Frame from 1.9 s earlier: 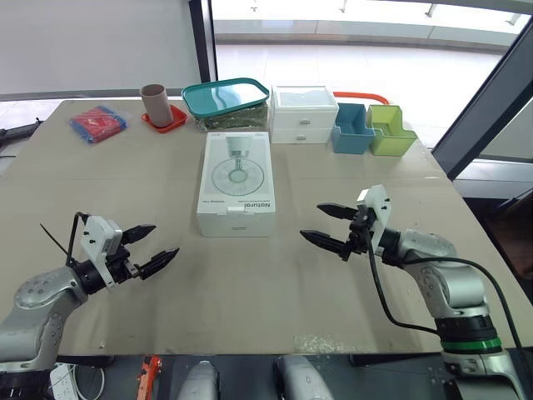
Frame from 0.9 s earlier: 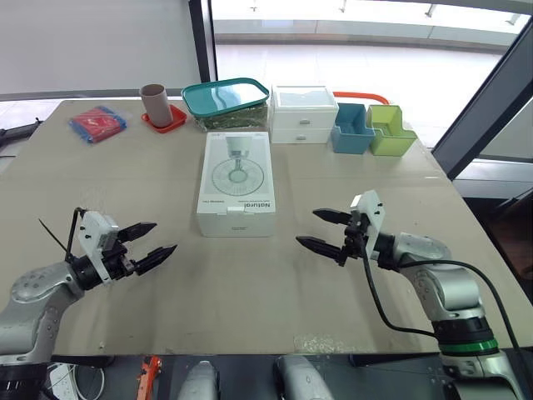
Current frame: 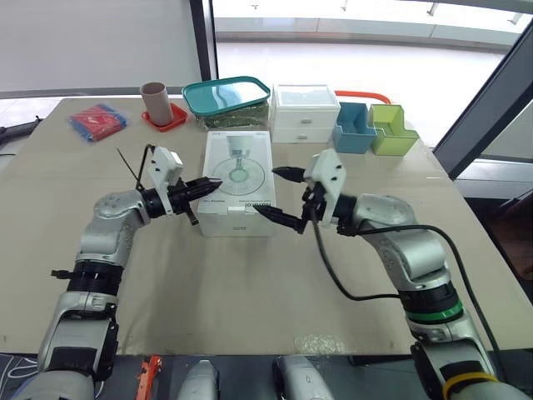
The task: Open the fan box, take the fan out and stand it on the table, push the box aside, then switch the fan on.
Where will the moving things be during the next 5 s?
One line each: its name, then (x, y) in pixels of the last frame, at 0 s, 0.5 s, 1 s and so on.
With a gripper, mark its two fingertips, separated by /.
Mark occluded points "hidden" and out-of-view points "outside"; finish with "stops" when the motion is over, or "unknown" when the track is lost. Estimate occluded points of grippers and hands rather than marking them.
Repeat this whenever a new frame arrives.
white cardboard fan box: (236, 185) (236, 185) (236, 185) (236, 185) (236, 185) (237, 185) (237, 183) (237, 183) (237, 183) (237, 186) (238, 196)
left gripper: (221, 179)/(222, 182) (222, 184)/(224, 187) (221, 187)/(222, 189) (221, 188)/(222, 190) (220, 188)/(222, 191) (220, 188)/(222, 192) (221, 189)/(223, 192) (221, 189)/(223, 192) (220, 190)/(222, 193) stops
right gripper: (272, 170)/(252, 206) (249, 170)/(234, 208) (243, 182)/(232, 218) (246, 174)/(232, 210) (248, 176)/(234, 211) (249, 177)/(234, 210) (256, 171)/(239, 202) (264, 174)/(246, 202) (273, 188)/(258, 218) (275, 204)/(262, 237) (266, 224)/(256, 259)

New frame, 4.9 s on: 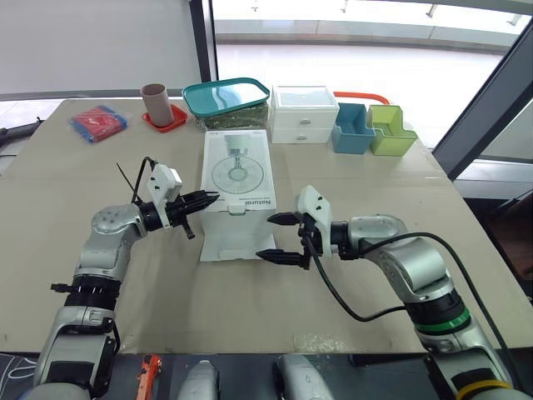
left gripper: (218, 193)/(220, 195) (217, 193)/(219, 196) (215, 194)/(216, 197) (215, 193)/(216, 197) (216, 193)/(217, 196) (216, 193)/(217, 196) (215, 194)/(217, 197) (211, 193)/(212, 196) (201, 193)/(203, 196) (201, 190)/(202, 192) (219, 184)/(221, 187)
right gripper: (266, 219)/(256, 253) (264, 246)/(256, 283) (270, 238)/(258, 268) (277, 234)/(266, 262) (275, 229)/(263, 254) (272, 235)/(263, 257) (271, 235)/(263, 254) (267, 217)/(259, 234) (260, 196)/(253, 209) (258, 185)/(250, 194) (259, 187)/(251, 196)

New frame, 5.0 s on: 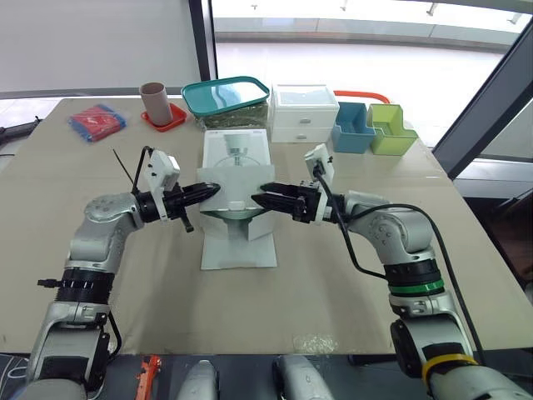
right gripper: (259, 187)/(251, 196) (265, 183)/(256, 194) (250, 202)/(248, 206) (251, 215)/(250, 217) (257, 204)/(256, 207) (256, 203)/(255, 206) (254, 210)/(253, 213) (260, 214)/(260, 216) (270, 214)/(270, 217) (281, 215)/(281, 217) (277, 213)/(277, 215)

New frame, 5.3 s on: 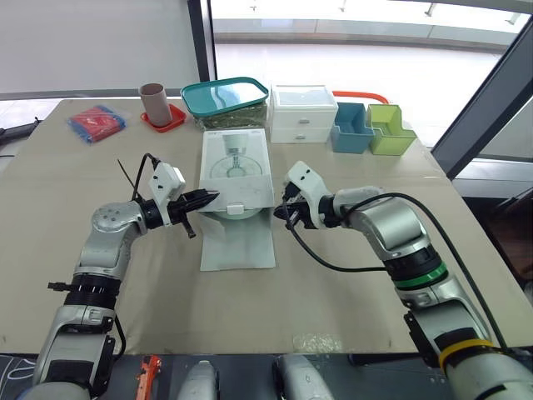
left gripper: (218, 191)/(220, 193) (219, 192)/(221, 194) (220, 193)/(222, 195) (220, 193)/(222, 195) (217, 195)/(218, 197) (212, 198)/(214, 201) (215, 205)/(216, 207) (220, 223)/(221, 225) (202, 229)/(203, 231) (207, 226)/(208, 228) (218, 221)/(219, 223)
right gripper: (274, 212)/(274, 214) (279, 220)/(279, 223) (280, 223)/(280, 226) (267, 204)/(266, 206) (257, 194)/(257, 197) (253, 195)/(252, 198) (249, 194)/(248, 197) (248, 193)/(247, 195) (248, 193)/(247, 195) (252, 190)/(251, 193) (256, 188)/(256, 190)

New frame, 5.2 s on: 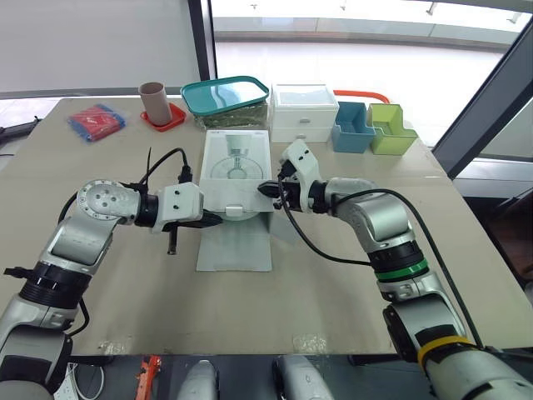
left gripper: (222, 219)/(223, 222) (206, 222)/(207, 224) (190, 224)/(191, 226) (179, 225)/(180, 227) (187, 219)/(188, 221) (196, 212)/(197, 215) (200, 210)/(201, 213) (201, 211)/(202, 214) (204, 213)/(205, 216) (211, 218)/(211, 220) (218, 222)/(218, 224)

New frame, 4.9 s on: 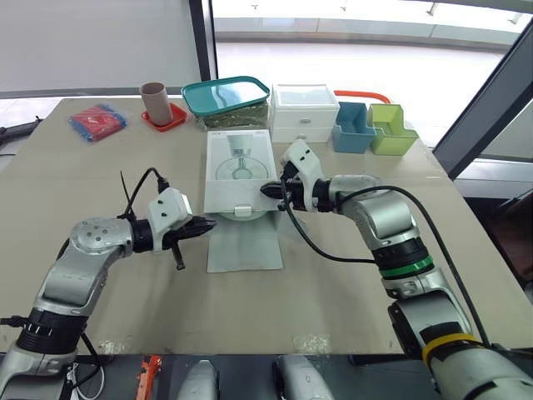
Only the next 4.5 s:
left gripper: (216, 221)/(217, 223) (227, 231)/(229, 233) (242, 247)/(244, 248) (241, 238)/(242, 240) (239, 230)/(241, 232) (240, 224)/(242, 227) (244, 221)/(245, 223) (247, 217)/(249, 219) (248, 217)/(250, 219) (244, 211)/(247, 214)

